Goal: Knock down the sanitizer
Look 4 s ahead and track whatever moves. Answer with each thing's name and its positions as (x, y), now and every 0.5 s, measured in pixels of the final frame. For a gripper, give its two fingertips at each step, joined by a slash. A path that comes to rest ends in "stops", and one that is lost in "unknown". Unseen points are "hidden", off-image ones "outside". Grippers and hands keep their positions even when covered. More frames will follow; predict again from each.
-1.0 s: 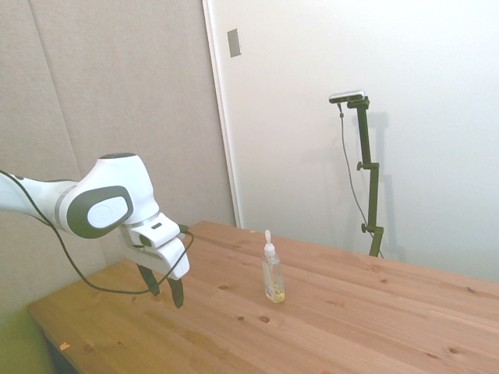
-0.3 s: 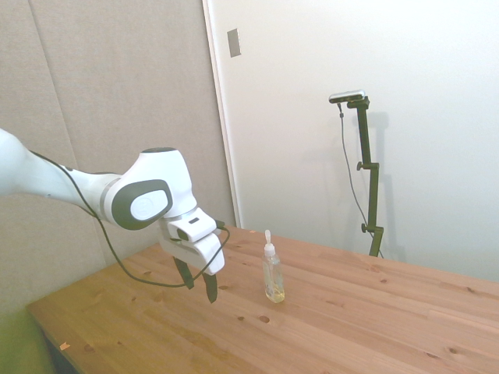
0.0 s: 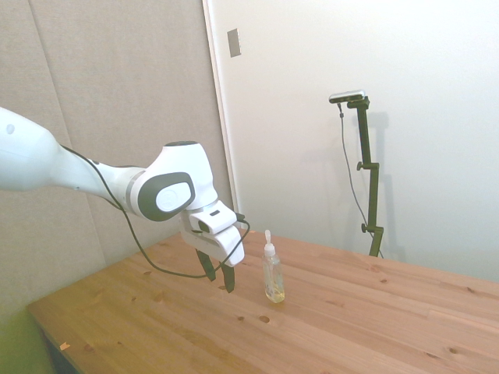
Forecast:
clear sanitizer pump bottle: (273, 273) (273, 273) (273, 273) (284, 274) (295, 275) (303, 275) stops
gripper: (232, 288)/(212, 276) (242, 282)/(232, 275) (256, 277)/(254, 276) (273, 268)/(273, 268) (291, 259)/(291, 259) (304, 255)/(304, 255) (310, 255)/(310, 255) (309, 255)/(305, 252) (291, 250)/(282, 244)

